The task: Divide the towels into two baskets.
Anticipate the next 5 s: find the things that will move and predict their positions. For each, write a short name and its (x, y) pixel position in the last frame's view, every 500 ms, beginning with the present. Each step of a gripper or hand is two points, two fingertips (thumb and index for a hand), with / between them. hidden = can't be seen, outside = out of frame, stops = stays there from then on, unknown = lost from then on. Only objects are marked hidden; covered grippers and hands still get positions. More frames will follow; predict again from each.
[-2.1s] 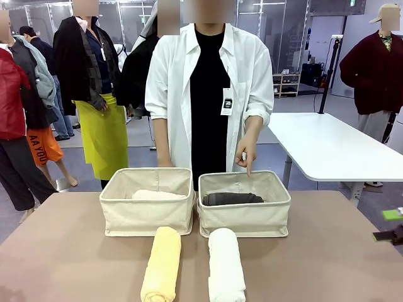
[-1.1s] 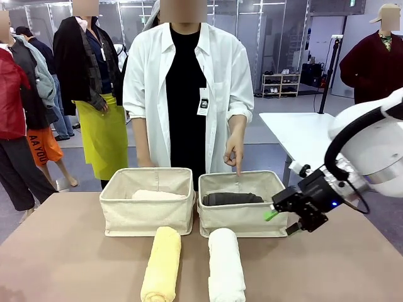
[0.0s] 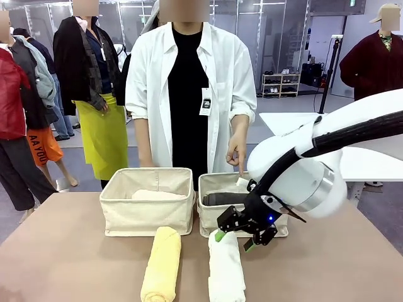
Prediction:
white rolled towel: (226, 267) (226, 267) (226, 268) (227, 268) (238, 256) (265, 230) (274, 225) (278, 217) (262, 193) (246, 179) (238, 185)
robot's right gripper: (244, 250)/(217, 240) (239, 258)/(211, 249) (238, 262)/(215, 258) (230, 262)/(221, 260) (234, 253)/(223, 253) (253, 218)/(246, 223) (268, 209)/(265, 217) (268, 209)/(265, 217) (256, 182)/(256, 190) (235, 170)/(236, 177) (229, 180)/(231, 189)

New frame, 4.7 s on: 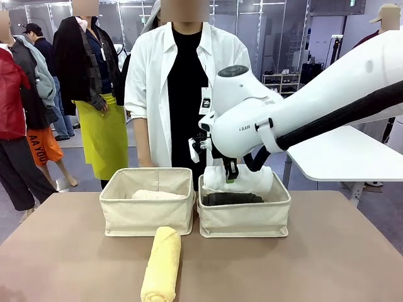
white rolled towel: (238, 179) (238, 188) (237, 194) (236, 194) (236, 194) (236, 194) (234, 211) stops
hand on the left: (156, 181)/(150, 193) (157, 181)/(152, 193) (157, 181)/(152, 193) (157, 182)/(152, 194) (157, 182)/(152, 194) (157, 182)/(152, 194) (156, 182)/(150, 194) (154, 182)/(149, 194) (155, 182)/(150, 194) (158, 180)/(153, 193) (164, 162)/(160, 173)
robot's right gripper: (229, 172)/(230, 180) (229, 179)/(233, 193) (227, 176)/(232, 193) (228, 177)/(232, 193) (227, 178)/(232, 193) (230, 176)/(234, 192) (262, 183)/(261, 197) (311, 217)/(305, 222) (391, 245)/(397, 235) outside outside

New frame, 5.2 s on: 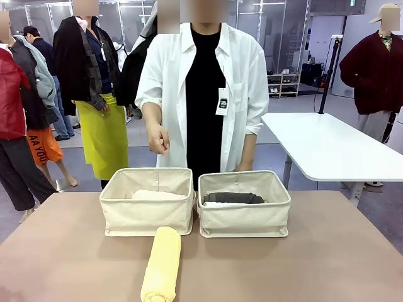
hand on the right: (234, 182)/(239, 195) (241, 181)/(247, 193) (241, 182)/(246, 195) (235, 184)/(240, 196) (228, 184)/(233, 196) (222, 183)/(228, 196) stops
hand on the left: (167, 146)/(164, 155) (166, 156)/(159, 169) (165, 157)/(156, 171) (161, 155)/(152, 170) (157, 156)/(149, 171) stops
robot's left gripper: outside outside outside (18, 228)/(20, 237) (68, 222)/(60, 230) (119, 227)/(102, 232) (155, 237)/(130, 242) (169, 254)/(142, 259) (172, 264)/(145, 271) (177, 274)/(152, 279) (176, 276)/(164, 278)

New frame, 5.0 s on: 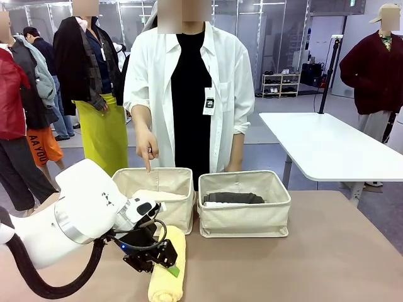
yellow rolled towel: (168, 266) (164, 258) (143, 217) (123, 200) (125, 197) (137, 187) (150, 176) (152, 182) (151, 200) hidden hidden
hand on the left: (156, 157)/(149, 172) (157, 156)/(149, 172) (157, 155)/(149, 171) (157, 155)/(150, 169) (157, 154)/(151, 168) (158, 155)/(153, 169) (159, 155)/(155, 169) (161, 161)/(156, 175) (162, 172)/(157, 185) (159, 180)/(154, 192) (158, 181)/(153, 193)
robot's left gripper: (176, 276)/(164, 278) (172, 267)/(161, 269) (148, 227)/(139, 226) (113, 213)/(112, 206) (114, 209)/(114, 201) (118, 183)/(120, 175) (138, 176)/(141, 168) (138, 192)/(144, 182) (136, 193)/(144, 179) (136, 192)/(144, 175) (137, 192)/(145, 176)

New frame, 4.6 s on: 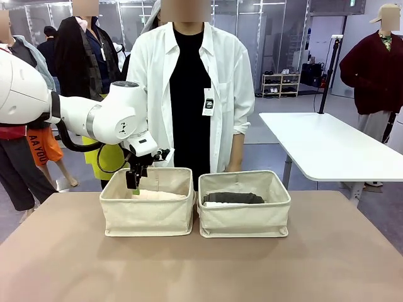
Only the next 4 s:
robot's left gripper: (136, 192)/(145, 176) (137, 192)/(145, 176) (133, 186)/(140, 171) (82, 170)/(96, 168) (23, 195)/(35, 205) outside stops

